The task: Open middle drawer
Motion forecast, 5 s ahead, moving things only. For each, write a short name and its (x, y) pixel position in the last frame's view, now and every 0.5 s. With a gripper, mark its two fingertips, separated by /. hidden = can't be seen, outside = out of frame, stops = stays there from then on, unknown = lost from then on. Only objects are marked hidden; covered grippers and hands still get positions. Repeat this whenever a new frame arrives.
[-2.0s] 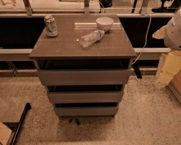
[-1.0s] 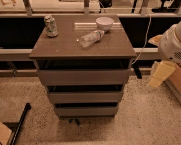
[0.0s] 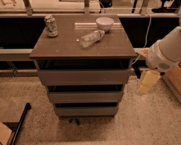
gripper: (138, 52)/(140, 94) (133, 60)/(134, 99) (128, 67)/(129, 105) (124, 74)/(124, 110) (124, 80)/(120, 113) (121, 81)/(118, 113) (116, 86)/(110, 117) (111, 88)/(105, 115) (108, 90)/(102, 114) (108, 89)/(102, 111) (108, 89)/(102, 108)

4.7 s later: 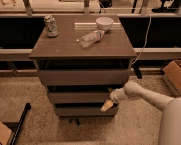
gray drawer: (85, 95) (85, 96) (85, 96) (85, 97) (85, 97) (85, 98) (85, 98) (85, 98) (85, 99) (85, 101) (85, 103)
gripper: (108, 88)/(102, 110) (108, 89)/(103, 107) (107, 90)/(103, 103) (107, 91)/(104, 100) (106, 93)/(104, 100) (105, 94)/(104, 99) (105, 94)/(104, 99) (105, 95)/(103, 102) (106, 97)/(103, 109) (107, 99)/(102, 117) (107, 103)/(104, 118)

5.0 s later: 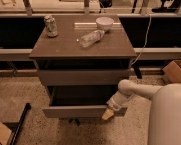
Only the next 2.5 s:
gray drawer: (85, 103) (85, 107) (85, 110) (85, 112) stops
gripper: (107, 103)/(104, 118) (106, 111)/(105, 120) (105, 118)/(105, 124) (105, 123)/(105, 128) (104, 124)/(104, 129) (104, 125)/(104, 130)

